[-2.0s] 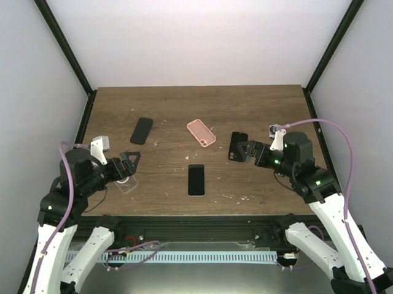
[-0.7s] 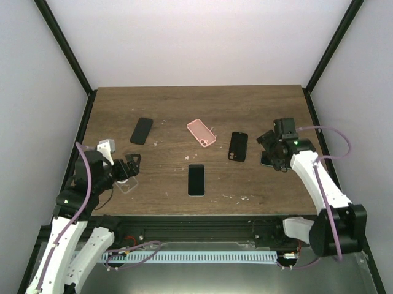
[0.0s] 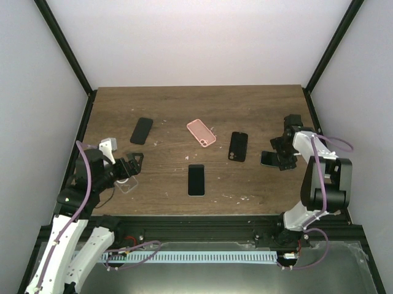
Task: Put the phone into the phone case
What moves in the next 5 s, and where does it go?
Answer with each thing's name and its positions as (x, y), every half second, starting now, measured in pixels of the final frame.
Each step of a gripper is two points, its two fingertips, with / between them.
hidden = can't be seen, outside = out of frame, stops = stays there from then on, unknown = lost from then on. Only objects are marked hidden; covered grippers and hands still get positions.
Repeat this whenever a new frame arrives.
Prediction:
teal-edged black phone: (278, 160) (278, 159) (277, 158) (277, 157) (273, 152) (256, 142) (243, 144) (246, 152) (252, 156) (253, 156) (252, 160)
black phone case: (238, 146) (238, 146) (238, 146) (238, 146) (238, 146) (233, 146) (225, 147) (222, 148) (222, 148) (222, 148) (224, 155)
robot's left gripper: (123, 159)/(143, 155) (125, 160)/(143, 155) (129, 160)/(146, 154) (138, 159)/(152, 153) (156, 158)/(169, 153) (170, 153)/(184, 148) (176, 156)/(188, 151) (195, 148)/(202, 146) (207, 151)/(213, 150) (211, 153)/(214, 153) (213, 165)/(213, 165)
robot's right gripper: (275, 149)/(282, 168) (276, 151)/(281, 169) (278, 151)/(282, 168) (278, 150)/(282, 165) (273, 149)/(282, 162) (248, 135)/(262, 141) (230, 139)/(245, 141) (239, 149)/(255, 152) (244, 149)/(261, 153) (245, 149)/(262, 154) (244, 153)/(260, 158)

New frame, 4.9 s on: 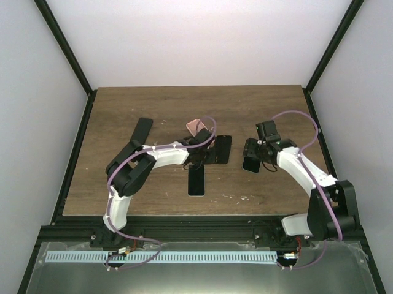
teal-edged black phone: (253, 157) (249, 168) (240, 167) (229, 167) (229, 166) (228, 167) (228, 169) stops
black phone case: (222, 149) (228, 171) stops
silver-edged black phone: (196, 180) (196, 180) (196, 180) (187, 178) stops
robot's left gripper: (212, 158)/(212, 158) (217, 182)/(221, 181) (208, 181)/(214, 179) (200, 178)/(207, 176) (199, 177)/(211, 174) (199, 176)/(211, 174) (203, 172)/(214, 170) (210, 168)/(219, 166) (214, 172)/(218, 172) (219, 174)/(220, 173) (218, 174)/(220, 174)
robot's right gripper: (245, 150)/(262, 154) (241, 161)/(257, 165) (231, 161)/(246, 167) (220, 161)/(235, 166) (220, 160)/(235, 165) (220, 162)/(235, 166) (220, 163)/(236, 168) (225, 163)/(240, 167) (230, 171)/(240, 174) (229, 172)/(236, 175) (229, 173)/(235, 175)

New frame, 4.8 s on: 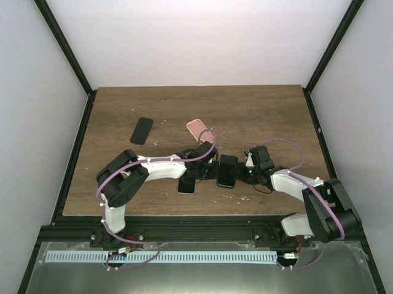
teal-edged black phone: (227, 171) (226, 172) (225, 172) (223, 171) (219, 170) (217, 169) (217, 169) (216, 167) (210, 164) (204, 164) (203, 165)
black phone case: (227, 171) (226, 172) (225, 172) (223, 171) (219, 170) (217, 169) (217, 169) (216, 167) (210, 164) (204, 164) (203, 165)
robot's left gripper: (219, 174)/(220, 174) (216, 176)/(220, 175) (216, 166)/(220, 165) (215, 168)/(216, 168) (211, 171)/(213, 171) (209, 172)/(211, 171) (210, 173)/(212, 173) (208, 169)/(216, 168) (181, 153)/(191, 151) (187, 155)/(191, 155) (189, 151)/(190, 152)
robot's right gripper: (229, 173)/(235, 175) (230, 171)/(236, 173) (229, 170)/(236, 172) (226, 167)/(231, 171) (222, 163)/(227, 167) (219, 162)/(222, 166) (220, 170)/(222, 172) (220, 170)/(221, 171) (216, 166)/(216, 167) (212, 166)/(211, 166) (212, 167)/(211, 168)

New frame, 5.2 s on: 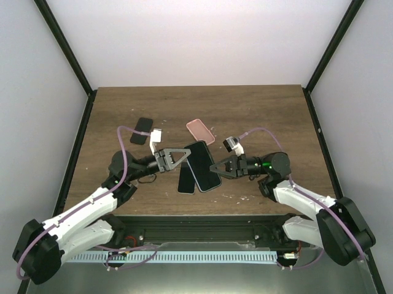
teal-edged black phone: (203, 166) (201, 166) (201, 165) (201, 165) (201, 162) (201, 150) (201, 149) (201, 152) (201, 161) (201, 165) (203, 160)
black phone case: (203, 166) (201, 166) (201, 165) (201, 165) (201, 162) (201, 150) (201, 149) (201, 152) (201, 161) (201, 165) (203, 160)
robot's left gripper: (190, 151)/(190, 151) (191, 150)/(191, 150) (188, 154)/(188, 153) (189, 152)/(189, 152) (188, 156)/(191, 154) (190, 163)/(192, 159) (192, 166)/(195, 162) (194, 165)/(194, 164) (189, 166)/(192, 163) (192, 153)/(193, 153) (188, 154)/(195, 151)
robot's right gripper: (210, 168)/(209, 169) (208, 169)/(207, 169) (208, 167)/(207, 168) (208, 167)/(207, 169) (207, 165)/(207, 166) (206, 152)/(206, 154) (206, 151)/(205, 153) (206, 153)/(205, 157) (205, 163)/(206, 164) (206, 171)/(206, 171) (206, 168)/(206, 168)

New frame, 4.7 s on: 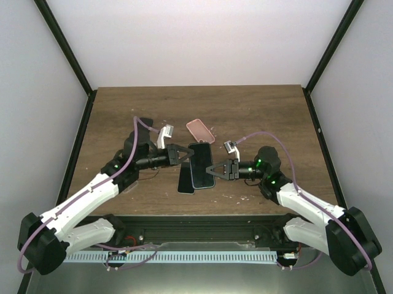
teal-edged black phone: (201, 165) (204, 157) (206, 148) (208, 145) (207, 149) (207, 158) (205, 167) (206, 168) (207, 161) (208, 151) (211, 146)
black phone case: (201, 165) (204, 157) (206, 148) (208, 145) (207, 149) (207, 158) (205, 167) (206, 168) (207, 161) (208, 151) (211, 146)
robot's left gripper: (192, 152)/(193, 152) (188, 157)/(195, 154) (194, 166)/(197, 161) (198, 159)/(198, 159) (197, 162)/(197, 161) (186, 163)/(194, 158) (188, 156)/(194, 155) (196, 155)/(197, 155) (193, 156)/(199, 154) (195, 167)/(198, 162) (198, 164)/(198, 163)
robot's right gripper: (206, 171)/(206, 171) (208, 163)/(208, 163) (211, 149)/(212, 150) (211, 148)/(211, 149) (209, 152)/(210, 153) (209, 162)/(210, 163) (210, 173)/(210, 173) (210, 174)/(210, 174) (210, 172)/(211, 172) (211, 158)/(212, 158) (212, 154)/(213, 154)

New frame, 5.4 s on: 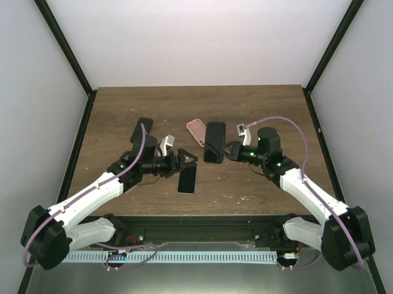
teal-edged black phone: (214, 143) (233, 153) (238, 160) stops
black phone case: (214, 143) (233, 153) (238, 160) stops
pink phone case: (201, 133) (201, 133) (201, 133) (201, 133) (201, 133) (200, 133) (200, 132) (203, 142) (208, 157) (212, 165) (214, 167)
robot's left gripper: (185, 166)/(197, 159) (168, 168)/(185, 163) (165, 173)/(183, 168) (164, 175)/(182, 171) (164, 177)/(181, 173) (163, 177)/(180, 173) (162, 178)/(179, 173) (160, 179)/(178, 174) (161, 180)/(177, 176) (168, 186)/(182, 181) (175, 186)/(188, 182)
robot's right gripper: (217, 148)/(219, 148) (236, 158)/(238, 159) (241, 157)/(246, 161) (235, 142)/(244, 145) (220, 132)/(226, 133) (208, 132)/(214, 131) (208, 132)/(213, 131) (206, 131)/(206, 131) (213, 154)/(214, 154) (220, 169)/(226, 169) (211, 167)/(221, 168)

